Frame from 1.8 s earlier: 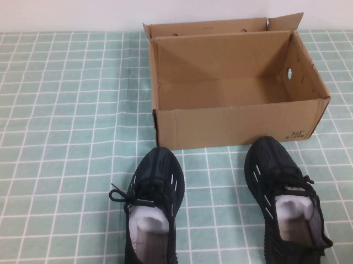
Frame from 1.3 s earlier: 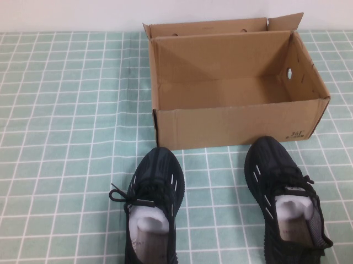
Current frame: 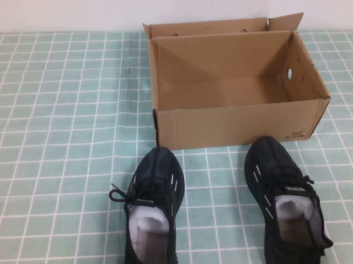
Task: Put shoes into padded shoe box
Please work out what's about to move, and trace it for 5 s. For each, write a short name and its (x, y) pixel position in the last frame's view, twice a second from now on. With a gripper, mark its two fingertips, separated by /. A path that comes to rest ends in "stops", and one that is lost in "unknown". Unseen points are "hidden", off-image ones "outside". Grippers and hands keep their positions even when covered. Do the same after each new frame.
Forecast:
black knit sneaker: (286, 201) (286, 201) (286, 201) (286, 201) (286, 201) (286, 201) (286, 201) (277, 186) (252, 147) (228, 108) (218, 69)
robot's right gripper: outside outside outside outside outside (330, 166)/(330, 166) (289, 193)/(302, 163) (282, 180)/(286, 173) (284, 147)/(284, 147) outside outside

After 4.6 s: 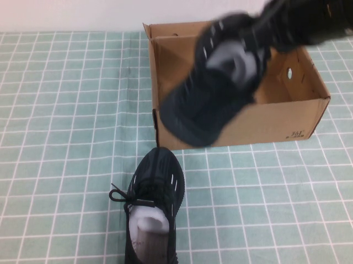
black knit sneaker: (216, 81) (218, 66) (224, 54) (226, 65) (223, 76) stops
robot's right gripper: outside outside outside (230, 6)/(230, 6) (226, 15)/(228, 16) outside outside outside outside outside outside

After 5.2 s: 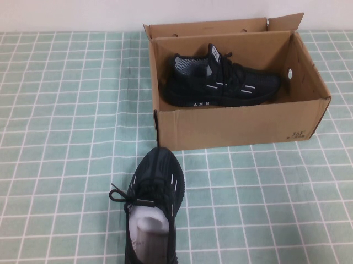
black knit sneaker: (152, 208) (152, 208) (152, 208) (152, 208) (152, 208) (152, 208) (152, 208) (196, 207) (261, 96) (274, 53) (260, 62)
robot's left gripper: outside outside (66, 136)/(66, 136) (106, 152)/(106, 152) (140, 194)/(140, 194) (151, 185)/(155, 221) (150, 184)/(151, 201) (183, 191)/(183, 191) (266, 29)/(266, 29) (277, 2)/(277, 2) (259, 23)/(259, 23)

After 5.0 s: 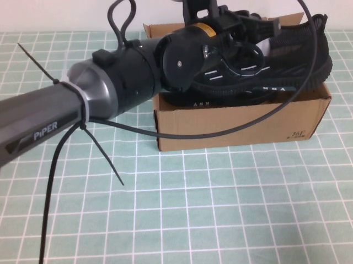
black knit sneaker: (222, 79) (222, 79) (222, 78) (219, 75) (218, 73) stops
black knit sneaker: (260, 62) (254, 74) (250, 74) (240, 79) (234, 86) (232, 87) (230, 88) stops
brown cardboard shoe box: (236, 83) (236, 83) (235, 83) (231, 81) (228, 80) stops
robot's left gripper: (259, 23)/(259, 23) (257, 39)/(257, 39) (250, 45)/(250, 45) (241, 47)/(242, 47) (244, 67)/(244, 67) (233, 52)/(252, 44) (194, 33)/(194, 33) (195, 67)/(195, 67) (183, 89)/(183, 89) (177, 0)/(177, 0) outside

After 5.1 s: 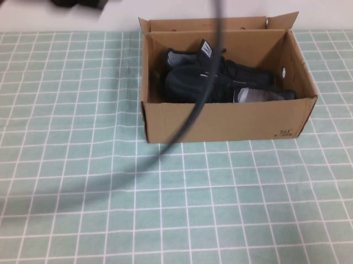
robot's left gripper: outside (33, 168)/(33, 168) (7, 209)/(7, 209) outside outside outside stops

